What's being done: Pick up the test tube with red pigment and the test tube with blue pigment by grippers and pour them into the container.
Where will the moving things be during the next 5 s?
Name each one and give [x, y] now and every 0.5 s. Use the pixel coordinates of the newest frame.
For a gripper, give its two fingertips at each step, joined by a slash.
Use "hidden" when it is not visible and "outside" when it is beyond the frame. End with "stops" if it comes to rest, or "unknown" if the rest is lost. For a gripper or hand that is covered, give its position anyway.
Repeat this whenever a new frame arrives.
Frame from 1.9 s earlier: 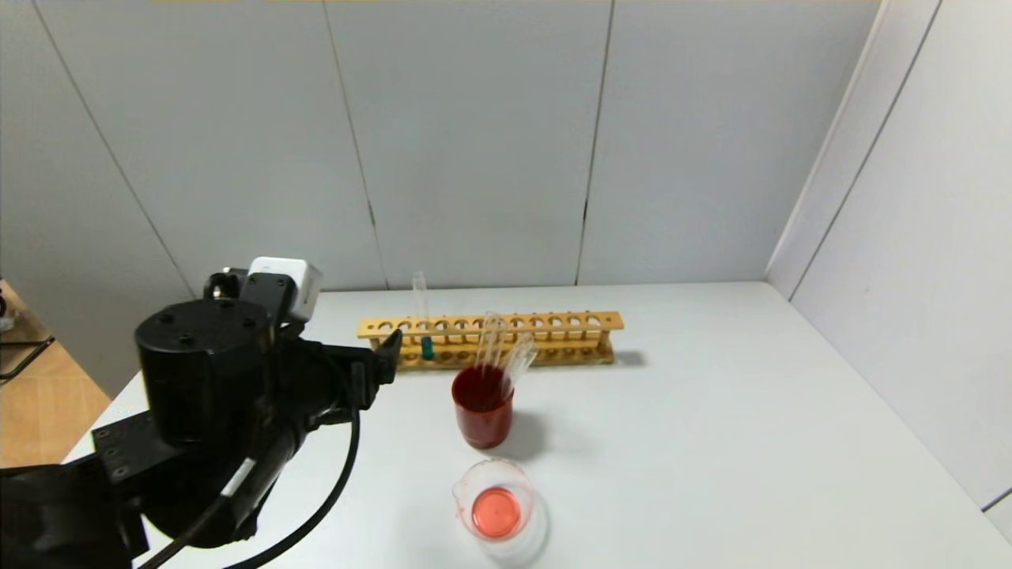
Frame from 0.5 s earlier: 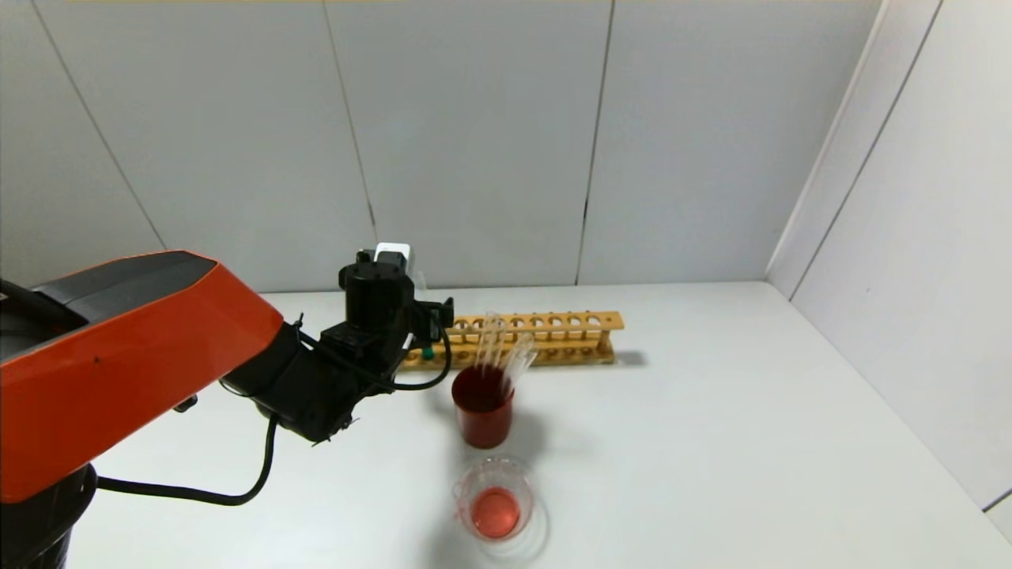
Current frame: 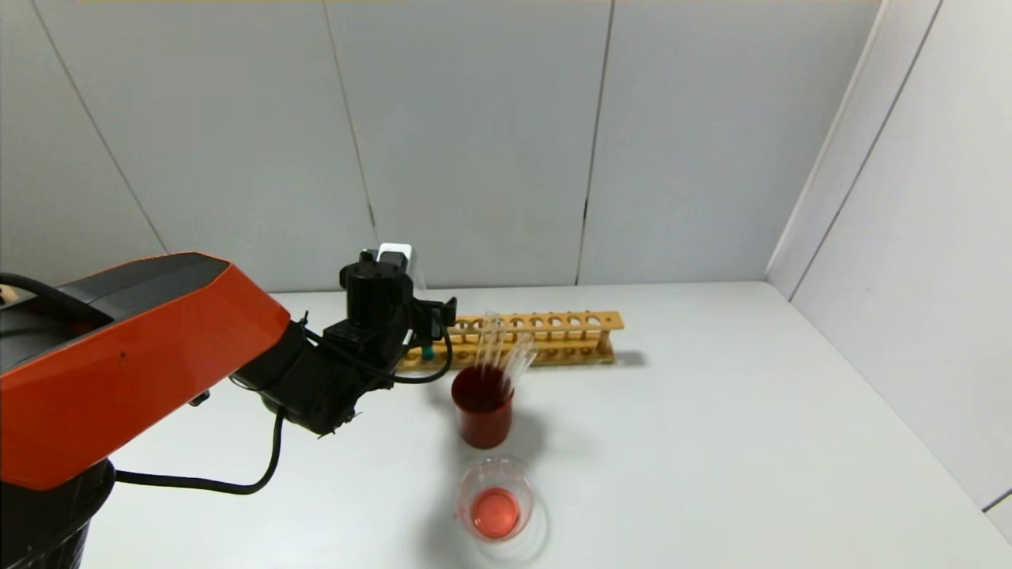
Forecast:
glass test tube with blue pigment: [424, 316] [424, 316] [424, 316] [425, 315] [421, 298] [417, 280] [402, 248] [345, 255] [293, 280] [293, 344] [338, 394]
robot's left gripper: [394, 298]/[453, 302] [402, 301]/[462, 306] [406, 299]/[464, 305] [425, 301]/[450, 304] [430, 302]/[440, 303] [426, 287]/[435, 287] [400, 235]/[411, 236] [350, 208]/[364, 209] [291, 261]/[306, 267] [289, 316]/[304, 324] [364, 396]/[376, 407]

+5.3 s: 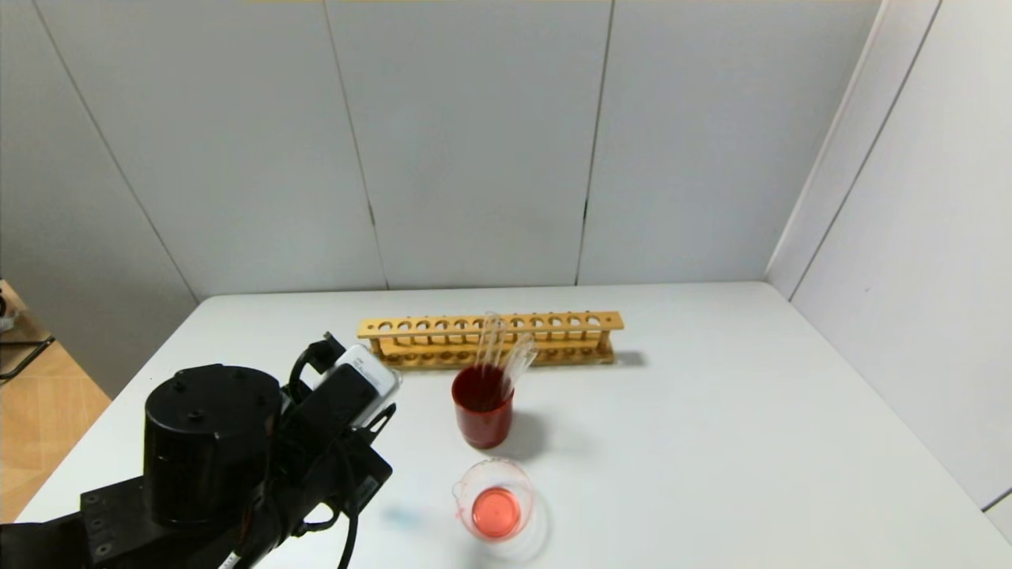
glass test tube with blue pigment: hidden hidden hidden [408, 429] [416, 431] [423, 440] [425, 446] [421, 449] [419, 441] [418, 447] [417, 452]
robot's left gripper: [378, 401]/[389, 411] [413, 402]/[421, 414] [430, 414]/[436, 428] [437, 417]/[441, 431] [440, 426]/[442, 440] [450, 433]/[451, 447] [460, 433]/[460, 447] [450, 447]/[448, 461] [450, 441]/[448, 456] [446, 450]/[443, 464] [439, 457]/[435, 472]

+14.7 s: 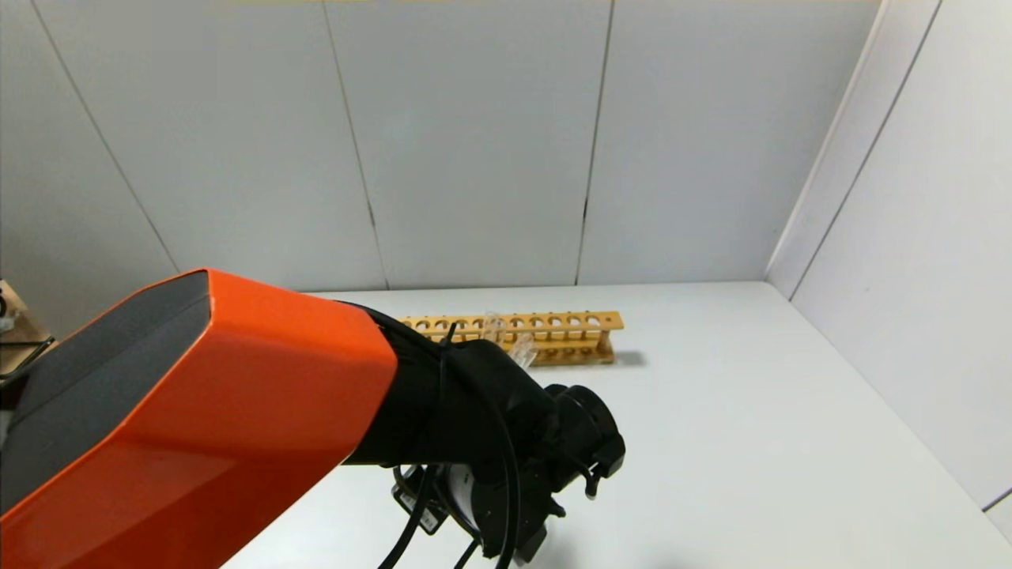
glass test tube with blue pigment: hidden hidden hidden hidden hidden [464, 328] [466, 336] [470, 356] [471, 364] [472, 373] [470, 376]
robot's left gripper: [440, 446]/[430, 458] [442, 444]/[432, 456] [442, 447]/[434, 460] [422, 459]/[422, 477] [466, 383]/[476, 395] [457, 305]/[472, 309] [450, 299]/[464, 297] [452, 322]/[464, 320] [456, 328]/[468, 326] [453, 338]/[470, 335] [431, 348]/[493, 337]

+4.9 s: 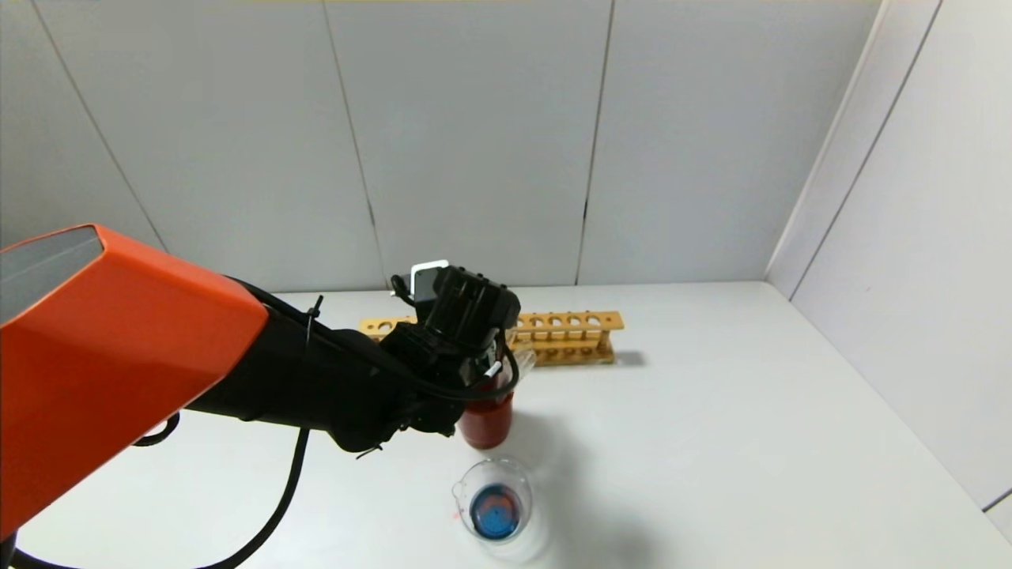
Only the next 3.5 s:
robot's left gripper: [433, 349]/[491, 338] [400, 306]/[479, 293] [240, 198]/[347, 201] outside/[72, 231] outside outside outside outside

